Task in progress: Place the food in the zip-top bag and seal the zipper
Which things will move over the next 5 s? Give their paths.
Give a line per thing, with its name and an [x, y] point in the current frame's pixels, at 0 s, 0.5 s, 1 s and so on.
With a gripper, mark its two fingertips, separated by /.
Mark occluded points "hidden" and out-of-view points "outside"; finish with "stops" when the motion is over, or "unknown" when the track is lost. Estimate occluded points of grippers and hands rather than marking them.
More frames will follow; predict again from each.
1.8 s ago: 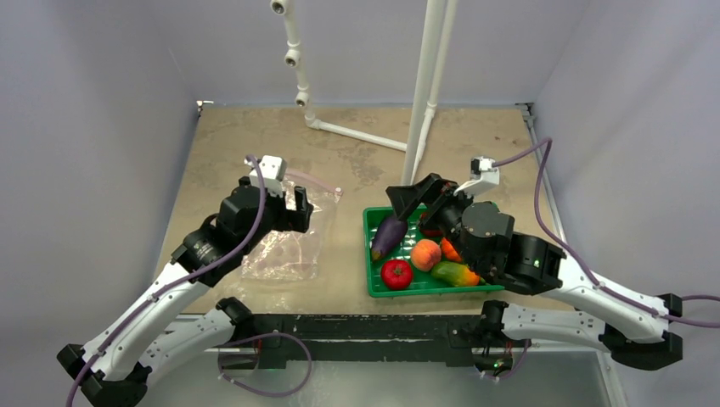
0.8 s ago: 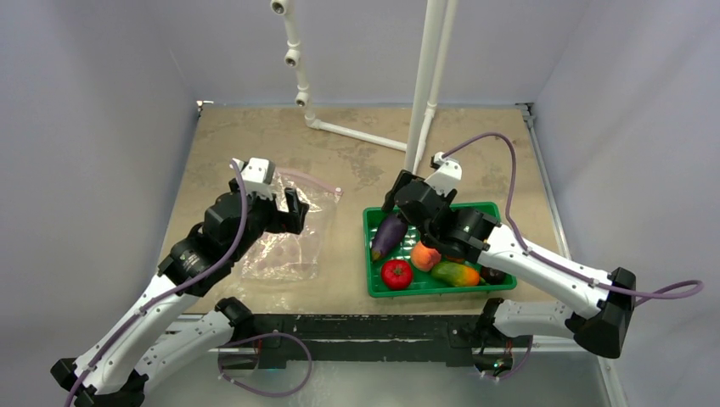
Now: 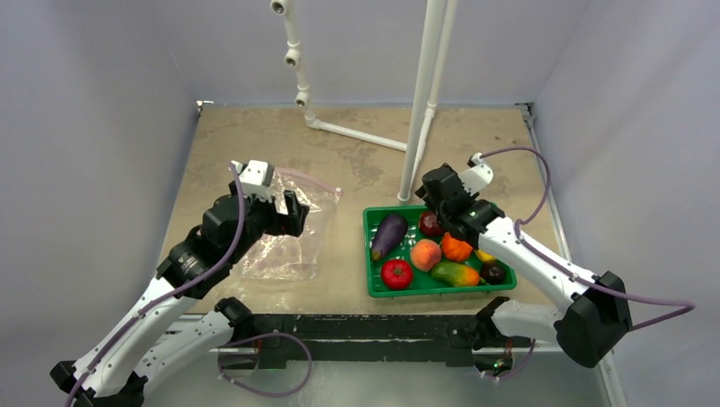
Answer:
green plastic tray: [439, 248] [439, 248] [440, 248] [440, 245] [440, 243] [443, 243] [461, 241] [470, 237] [460, 235] [451, 239] [451, 239]
dark red apple: [433, 224] [433, 224] [433, 222] [432, 220] [429, 217] [430, 219] [443, 225] [450, 230] [437, 235] [423, 241] [424, 240]
purple eggplant: [388, 236] [388, 236] [389, 235] [390, 234] [390, 232] [396, 235] [427, 252] [451, 264] [446, 272] [432, 281] [432, 281]
red tomato: [396, 273] [396, 273] [398, 272] [400, 271] [403, 269] [410, 269] [452, 272] [483, 274] [483, 277] [474, 280] [474, 280]
peach: [425, 254] [425, 254] [426, 253] [427, 250] [428, 247] [432, 247] [459, 245] [477, 244] [466, 248] [454, 251] [453, 251]
green-orange mango: [454, 273] [454, 273] [456, 271] [458, 267] [459, 263] [463, 261] [487, 248] [503, 239] hidden [476, 234] [476, 234]
small orange pumpkin: [456, 246] [456, 246] [456, 244] [457, 240] [457, 236] [457, 236] hidden hidden [461, 214] hidden hidden
yellow bell pepper: [483, 246] [483, 246] [483, 243] [483, 238] [483, 234] [483, 230] [486, 206] [479, 189] [456, 190] [441, 195] hidden
dark round plum: [493, 272] [493, 272] [494, 269] [495, 263] [496, 257] [498, 253] [508, 225] [506, 201] [483, 197] [469, 202] hidden
robot's right gripper: [423, 186]/[440, 199] [431, 184]/[443, 197] [440, 190]/[450, 203] [441, 189]/[450, 201] [438, 195]/[446, 207] [438, 195]/[444, 203] [442, 198]/[443, 198] [437, 196]/[437, 196] [408, 214]/[409, 214] [406, 210]/[416, 213] [399, 191]/[407, 194]

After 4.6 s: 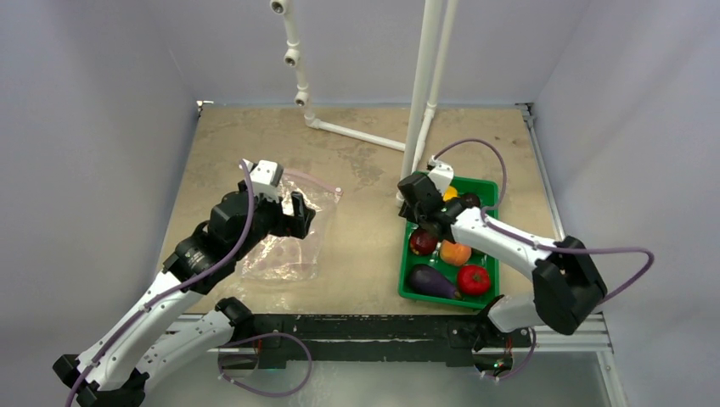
robot's left gripper: [281, 203]/[313, 211] [281, 203]/[313, 211] [281, 203]/[313, 211] [281, 203]/[313, 210] [280, 202]/[312, 210] [279, 202]/[312, 209] [282, 203]/[315, 210] [285, 215]/[317, 218] [296, 214]/[327, 218] [303, 216]/[329, 221] [316, 219]/[316, 219]
robot's right gripper: [406, 207]/[417, 211] [397, 191]/[403, 193] [378, 203]/[378, 203] [364, 226]/[364, 226] [361, 210]/[361, 210] [361, 190]/[361, 190] [370, 179]/[376, 181] [386, 197]/[400, 197] [396, 201]/[413, 200] stops

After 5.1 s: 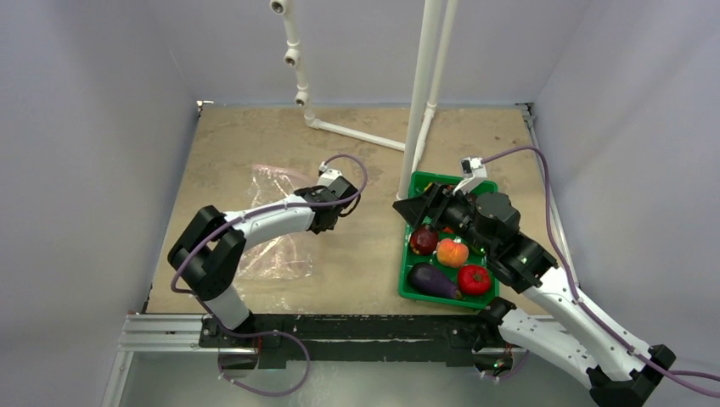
clear zip-top bag: [283, 224] [283, 225] [301, 233] [313, 242] [322, 251] [324, 255] [325, 258] [323, 264] stops
robot's left gripper: [315, 220]/[315, 220] [315, 213]/[315, 213] [314, 223]/[314, 223] [321, 229]/[321, 229] [325, 233]/[325, 233] [328, 237]/[328, 237] [330, 240]/[330, 240] [332, 242]/[332, 242] stops
robot's right gripper: [395, 203]/[412, 201] [396, 202]/[413, 201] [392, 196]/[409, 195] [395, 197]/[411, 201] [385, 208]/[398, 215] [388, 199]/[399, 206] [381, 204]/[391, 208] [378, 225]/[386, 227] [379, 241]/[385, 243] [381, 250]/[387, 253] [379, 258]/[383, 262]

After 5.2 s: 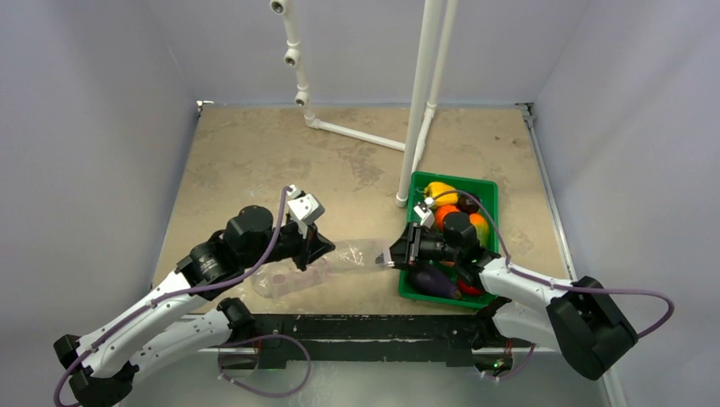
clear zip-top bag: [321, 265] [327, 254] [334, 240] [332, 233] [327, 223] [317, 223] [316, 218] [308, 213] [301, 211] [304, 215] [299, 219]
robot's left gripper: [335, 246]/[335, 246] [336, 245]/[336, 245] [327, 236]/[336, 247] [323, 213]/[336, 224] [309, 196]/[327, 204] [300, 195]/[320, 200] [292, 197]/[306, 200] [296, 199]/[296, 199] [282, 195]/[282, 195] [297, 204]/[297, 204] [304, 209]/[304, 209]
robot's right gripper: [377, 261]/[379, 263] [377, 254]/[377, 254] [378, 225]/[378, 225] [363, 218]/[363, 218] [338, 211]/[338, 211] [326, 211]/[326, 211] [318, 207]/[318, 207] [317, 202]/[317, 202] [337, 209]/[337, 209] [352, 214]/[352, 214] [347, 215]/[355, 216]

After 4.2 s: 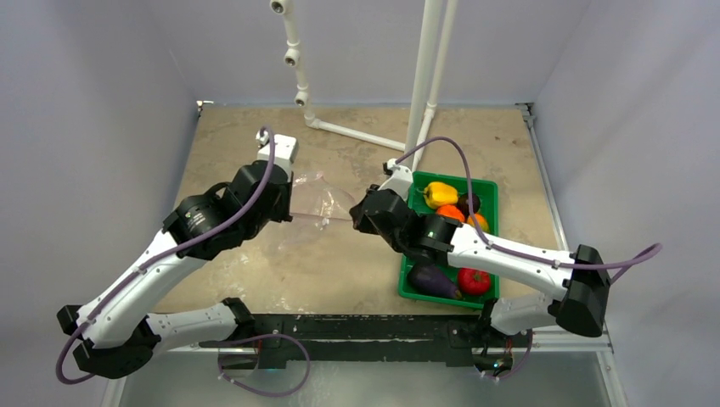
clear zip-top bag: [306, 212] [302, 217] [297, 221] [295, 224] [295, 226] [296, 228] [297, 229] stops
dark red apple: hidden hidden hidden [424, 239] [424, 239] [424, 239] [424, 240] [420, 236] [410, 220] [380, 214] [346, 215]
robot's left gripper: [287, 195]/[287, 195] [302, 207]/[302, 207] [305, 212]/[305, 212] [305, 213]/[305, 213] [305, 218]/[305, 218] [309, 221]/[309, 221] [314, 223]/[314, 223] stops
robot's right gripper: [352, 210]/[352, 210] [349, 214]/[350, 214] [349, 212]/[362, 215] [375, 222]/[400, 230] [402, 224]/[431, 239] [413, 216]/[438, 231] [412, 231]/[437, 246] [415, 236]/[435, 249] [409, 215]/[430, 229] [362, 216]/[387, 221] [334, 224]/[358, 222]

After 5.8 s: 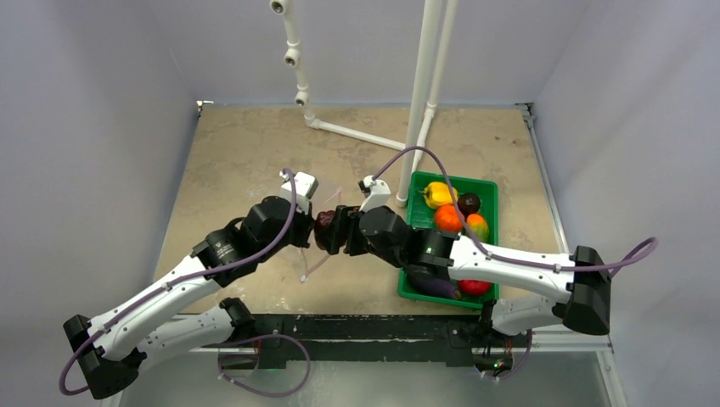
dark red apple: [327, 228] [312, 233] [299, 238] [291, 239] stops
robot's right gripper: [319, 237]/[342, 234] [312, 239]/[335, 238] [310, 233]/[341, 232] [339, 216]/[356, 219] [385, 191]/[399, 197] [407, 161]/[419, 167] [409, 141]/[421, 145] [409, 146]/[424, 151] [411, 165]/[428, 171] [404, 220]/[420, 226] [396, 249]/[410, 254]

